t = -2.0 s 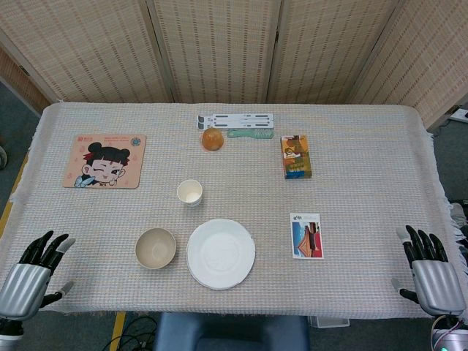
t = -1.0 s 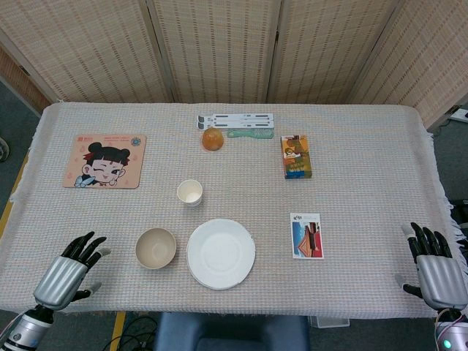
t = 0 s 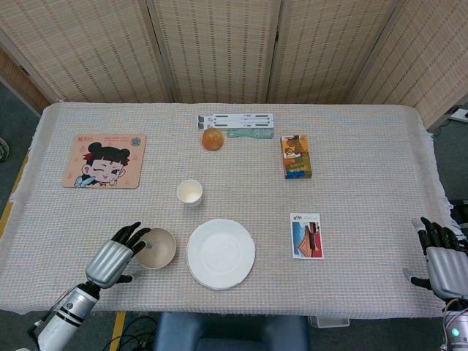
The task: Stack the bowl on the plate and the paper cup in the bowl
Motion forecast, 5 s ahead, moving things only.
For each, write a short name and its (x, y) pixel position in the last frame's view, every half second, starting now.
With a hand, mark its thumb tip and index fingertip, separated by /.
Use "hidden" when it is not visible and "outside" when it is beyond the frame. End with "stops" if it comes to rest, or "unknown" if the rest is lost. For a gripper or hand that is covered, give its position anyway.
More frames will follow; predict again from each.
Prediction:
beige bowl: (156, 248) (156, 248) (157, 247) (157, 246) (157, 244) (156, 244) (176, 243) (200, 243) (215, 245) (218, 249) (218, 249)
left robot hand: (140, 275)/(150, 246) (145, 273)/(153, 251) (148, 269)/(154, 256) (151, 269)/(155, 258) (152, 266)/(153, 256) (149, 266)/(152, 258) (166, 266)/(170, 258) (189, 265)/(195, 257) (205, 266)/(211, 258) (209, 269)/(214, 260) (209, 270)/(215, 261)
right robot hand: (404, 269)/(413, 219) (408, 267)/(419, 217) (410, 265)/(423, 216) (410, 265)/(423, 215) (410, 264)/(423, 214) (407, 264)/(420, 214) (415, 265)/(431, 214) (424, 266)/(443, 214) (431, 266)/(452, 214) (433, 268)/(454, 214) (434, 268)/(456, 215)

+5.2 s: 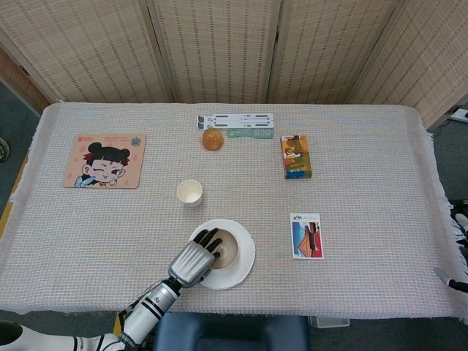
left robot hand: (210, 271)/(216, 261) (206, 273)/(218, 256) (185, 258)/(198, 233) (171, 233)/(184, 202) (174, 216)/(191, 184) (181, 209)/(200, 177) (182, 208)/(202, 178) (181, 207)/(201, 180) (179, 205)/(198, 180) (179, 206)/(197, 182) (182, 210)/(200, 184)
right robot hand: (434, 268)/(457, 215) (434, 268)/(456, 215) (432, 267)/(453, 215) (432, 265)/(455, 213) (433, 261)/(455, 210) (433, 259)/(454, 209) (434, 258)/(456, 208) (435, 258)/(457, 208) (433, 259)/(456, 208) (432, 258)/(453, 208) (430, 259)/(450, 209)

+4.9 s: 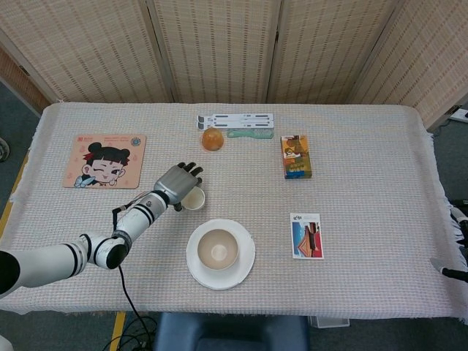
white paper cup: (192, 198) (190, 203) (192, 221) (201, 234) (206, 241) (212, 245) (216, 247) stops
left robot hand: (182, 208)/(200, 184) (181, 216)/(197, 188) (182, 236)/(197, 205) (191, 249)/(206, 218) (196, 256)/(210, 224) (201, 261)/(215, 229) (205, 262)/(219, 231) (208, 264)/(222, 232) (211, 265)/(230, 224) (192, 251)/(207, 205) (117, 240)/(120, 193)
right robot hand: (431, 259)/(452, 208) (425, 260)/(444, 210) (419, 264)/(434, 212) (415, 265)/(428, 214) (416, 267)/(428, 214) (418, 268)/(431, 215) (422, 270)/(435, 216) (424, 269)/(438, 215) (425, 268)/(440, 215) (423, 268)/(438, 215) (416, 262)/(428, 213)

